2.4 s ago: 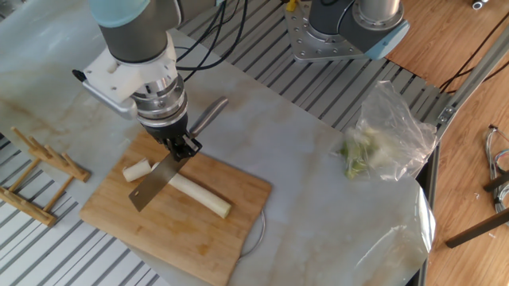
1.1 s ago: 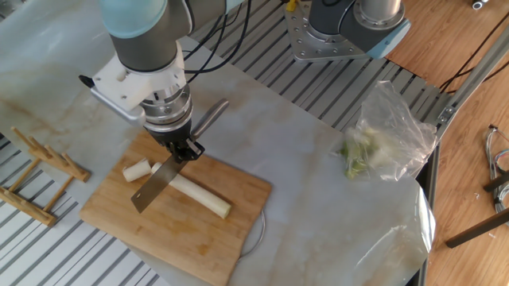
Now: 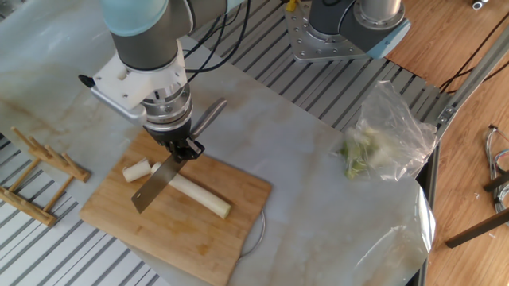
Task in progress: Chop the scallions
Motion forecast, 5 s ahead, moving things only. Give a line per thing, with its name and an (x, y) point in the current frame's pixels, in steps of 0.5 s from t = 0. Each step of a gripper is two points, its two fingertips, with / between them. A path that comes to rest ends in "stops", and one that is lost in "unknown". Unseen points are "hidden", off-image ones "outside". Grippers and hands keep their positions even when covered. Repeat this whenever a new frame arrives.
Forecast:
steel cleaver knife: (175, 161) (176, 160) (177, 162) (177, 163) (177, 164) (177, 165) (177, 165) (176, 166) (172, 168) (172, 168) (170, 173)
gripper: (180, 159)/(180, 159) (182, 157)/(182, 156) (182, 161)/(182, 160) (183, 161)/(182, 161) (180, 163)/(180, 162) (178, 163)/(177, 162) (177, 165)/(177, 165) (178, 173)/(178, 172) (175, 173)/(175, 173) stops

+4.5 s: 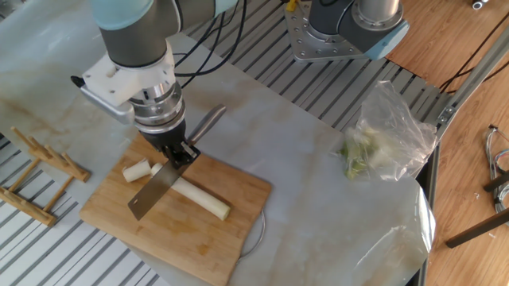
steel cleaver knife: (172, 168) (170, 173) (169, 178) (170, 175) (171, 172) (172, 169) (169, 170) (166, 172) stops
long scallion stalk: (190, 191) (188, 198) (187, 205) (188, 201) (190, 196) (191, 192) (189, 192) (187, 193) stops
gripper: (175, 171)/(174, 171) (174, 172)/(174, 172) (175, 177)/(174, 177) (178, 172)/(177, 171) (178, 165)/(178, 165) (176, 168)/(176, 168) (173, 171)/(173, 170) (169, 176)/(169, 175) (164, 180)/(164, 179) stops

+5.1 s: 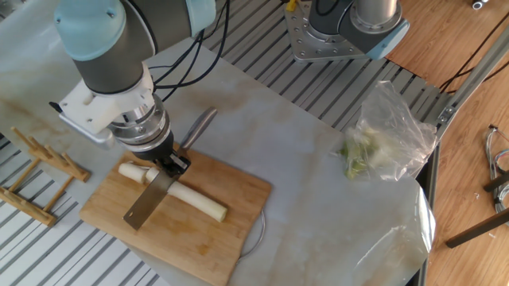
gripper: (165, 182)/(164, 182) (164, 183)/(164, 183) (165, 184)/(165, 184) (165, 181)/(165, 181) (166, 182)/(166, 181) (166, 182)/(165, 182) (166, 179)/(166, 178) (167, 178)/(166, 178) (167, 177)/(166, 177) (171, 169)/(171, 168) (173, 167)/(172, 167)

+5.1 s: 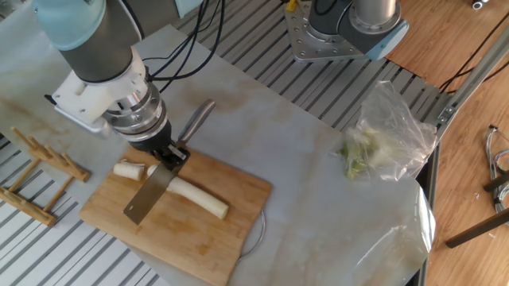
steel cleaver knife: (164, 168) (162, 171) (160, 174) (159, 177) (158, 180) (159, 180) (157, 178) (157, 174) stops
gripper: (172, 167)/(172, 166) (171, 168)/(170, 168) (169, 172)/(168, 172) (167, 176)/(167, 176) (165, 180)/(164, 179) (165, 183)/(164, 183) (164, 174)/(163, 174) (166, 172)/(166, 171) (168, 169)/(167, 169) stops

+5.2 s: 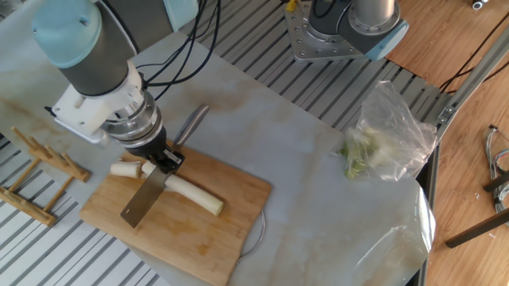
gripper: (170, 168)/(170, 168) (169, 165)/(168, 165) (170, 171)/(170, 170) (167, 179)/(166, 178) (165, 181)/(164, 181) (165, 174)/(165, 174) (165, 172)/(165, 171) (164, 166)/(164, 166) (166, 173)/(166, 172) (169, 169)/(169, 168) (169, 177)/(169, 176)

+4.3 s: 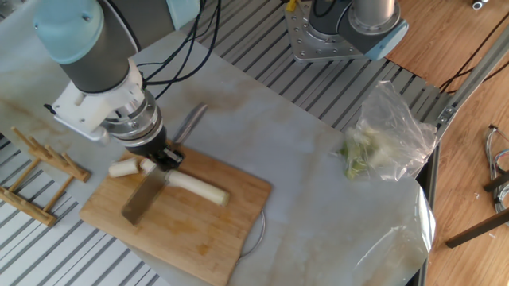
gripper: (168, 170)/(168, 169) (169, 174)/(169, 173) (170, 172)/(169, 172) (169, 168)/(168, 167) (174, 166)/(173, 165) (175, 159)/(174, 158) (172, 164)/(171, 164) (165, 173)/(164, 173) (167, 176)/(166, 175) stops

